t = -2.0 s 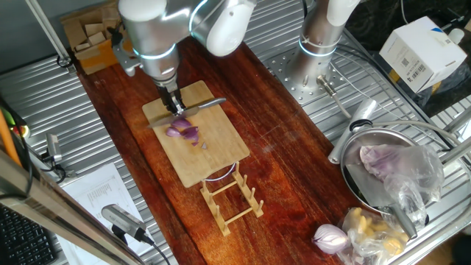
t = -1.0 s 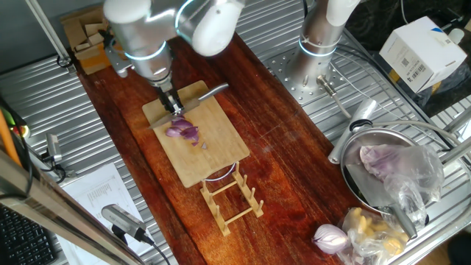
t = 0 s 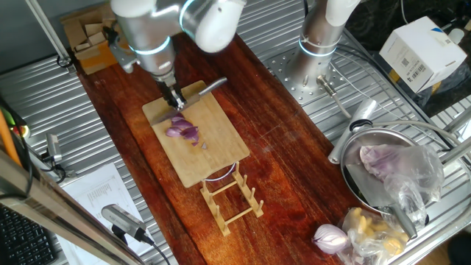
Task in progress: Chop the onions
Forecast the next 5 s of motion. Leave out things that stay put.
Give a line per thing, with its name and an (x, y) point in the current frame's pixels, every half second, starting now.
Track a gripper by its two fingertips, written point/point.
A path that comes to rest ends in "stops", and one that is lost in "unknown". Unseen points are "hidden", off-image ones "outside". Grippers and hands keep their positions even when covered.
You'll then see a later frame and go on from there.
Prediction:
steel kitchen knife: (188, 102) (188, 107) (188, 103) (191, 107) (193, 112) (194, 114) (194, 112) (194, 116) (195, 121) stops
gripper: (177, 110)/(176, 110) (176, 116)/(176, 116) (173, 111)/(173, 111) (177, 115)/(177, 114) (182, 119)/(182, 119) (183, 121)/(183, 121) (183, 116)/(183, 116) (177, 121)/(176, 121) (182, 128)/(182, 128) stops

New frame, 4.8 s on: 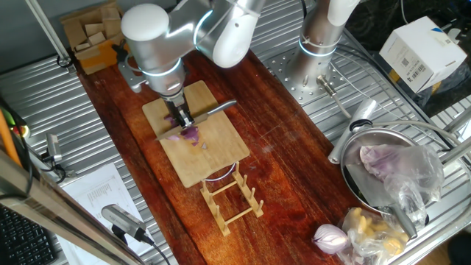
steel kitchen knife: (196, 120) (199, 122) (201, 122) (200, 120) (202, 121) (203, 123) (204, 124) (206, 125) (205, 124) (198, 116) (192, 116)
gripper: (184, 126)/(184, 126) (187, 129)/(187, 129) (188, 130)/(188, 130) (188, 125)/(188, 125) (190, 129)/(190, 129) (191, 130)/(191, 130) (192, 130)/(192, 130) (195, 133)/(195, 133) (194, 133)/(194, 133) (187, 124)/(187, 124) (177, 124)/(177, 124)

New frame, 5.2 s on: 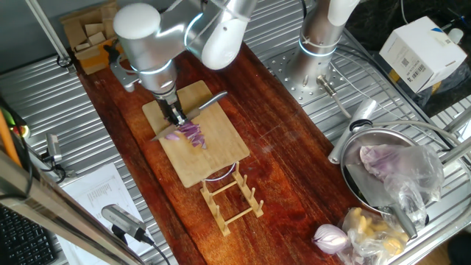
steel kitchen knife: (189, 116) (189, 115) (189, 115) (189, 116) (189, 117) (193, 115) (200, 116) stops
gripper: (177, 125)/(177, 125) (179, 130)/(179, 130) (178, 129)/(178, 129) (177, 123)/(177, 123) (178, 127)/(178, 126) (179, 122)/(179, 122) (189, 123)/(189, 123) stops

